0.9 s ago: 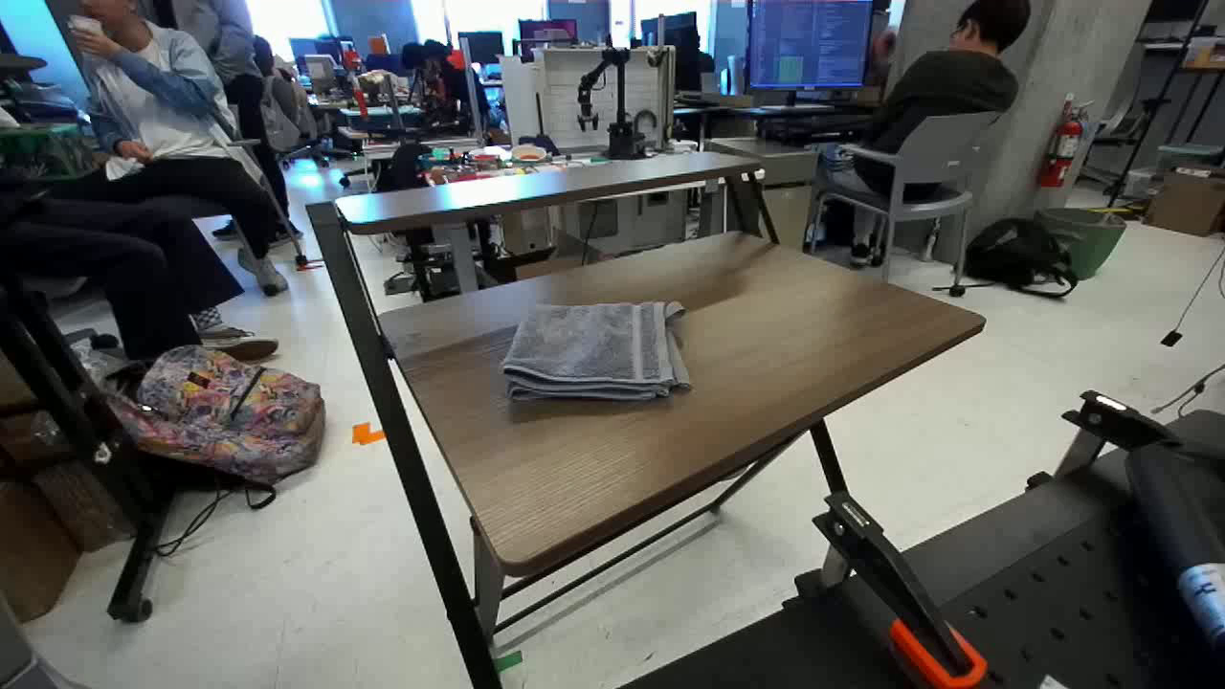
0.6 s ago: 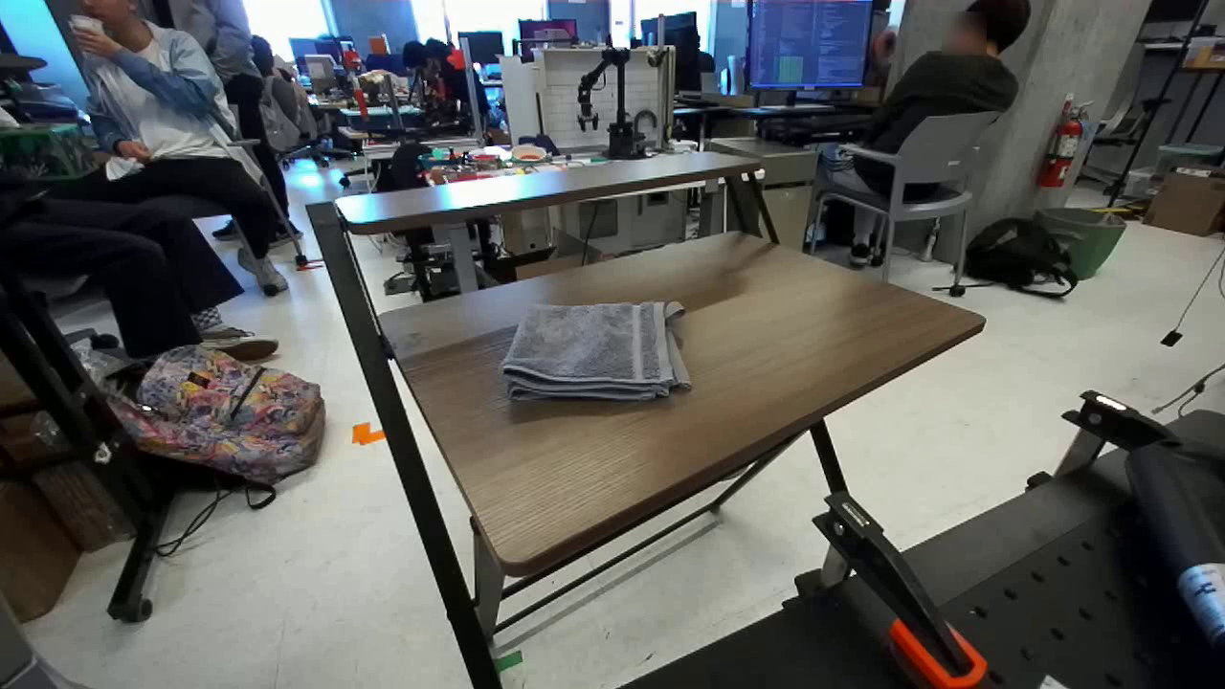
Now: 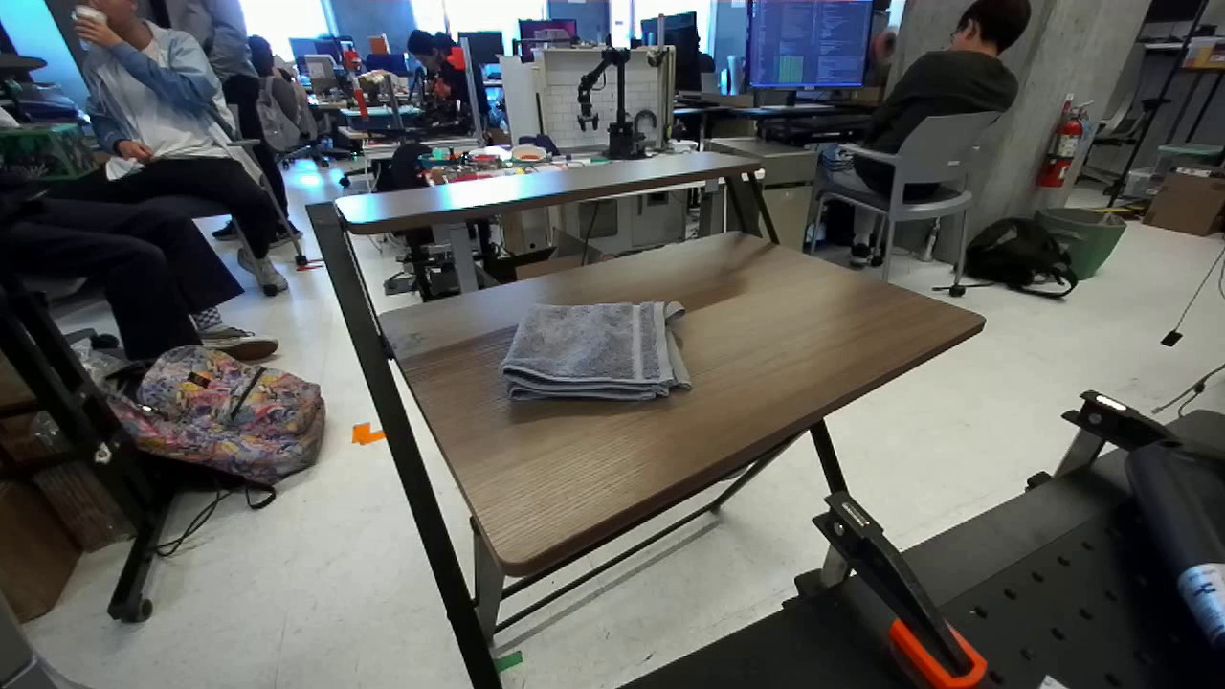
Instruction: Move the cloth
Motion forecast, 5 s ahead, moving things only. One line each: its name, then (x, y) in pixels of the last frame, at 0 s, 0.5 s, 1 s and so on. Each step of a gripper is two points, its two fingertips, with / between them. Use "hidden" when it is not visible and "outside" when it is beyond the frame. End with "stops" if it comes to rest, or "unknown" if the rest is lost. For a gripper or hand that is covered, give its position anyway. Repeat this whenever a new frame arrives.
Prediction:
gripper: outside outside (900, 106)/(789, 120) (776, 215)/(685, 211) (767, 217)/(678, 213) (767, 217)/(678, 213) (769, 218)/(680, 215) (729, 240)/(636, 245) (666, 278)/(573, 290) (648, 324)/(563, 340) (628, 347)/(548, 364)

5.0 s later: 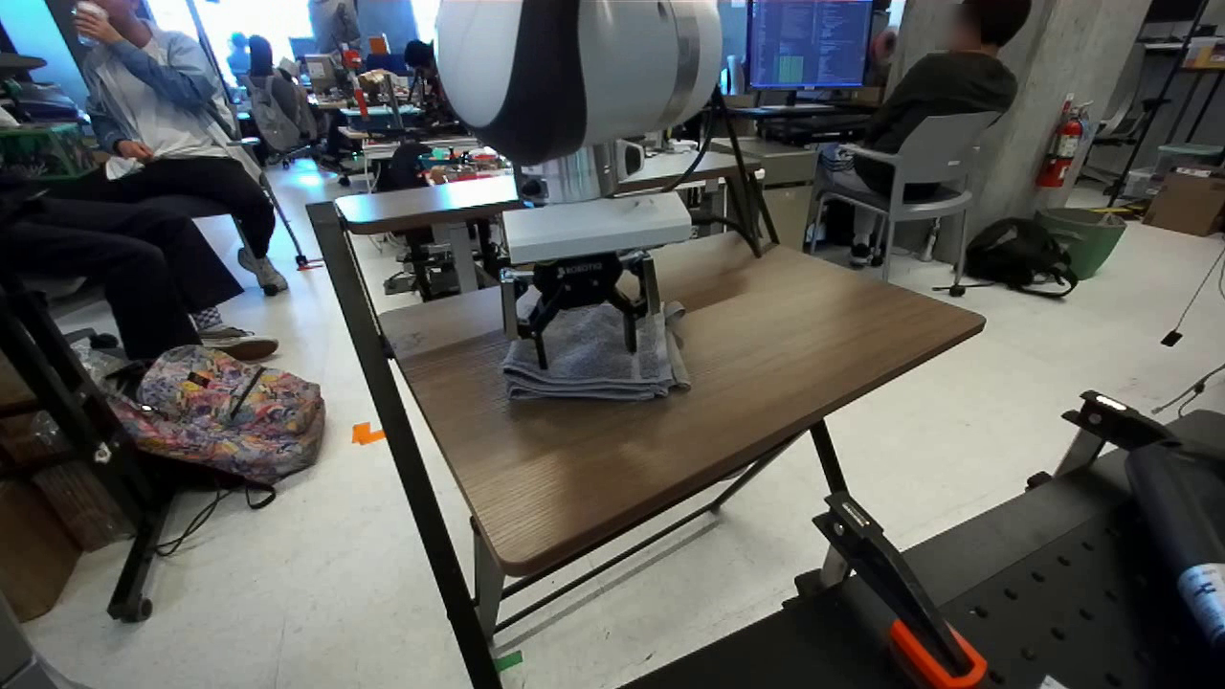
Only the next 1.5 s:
folded gray cloth: (595, 352) (597, 345) (661, 325) (723, 308)
gripper: (628, 347)/(548, 364) (626, 347)/(550, 363) (688, 333)/(617, 341) (773, 324)/(706, 323)

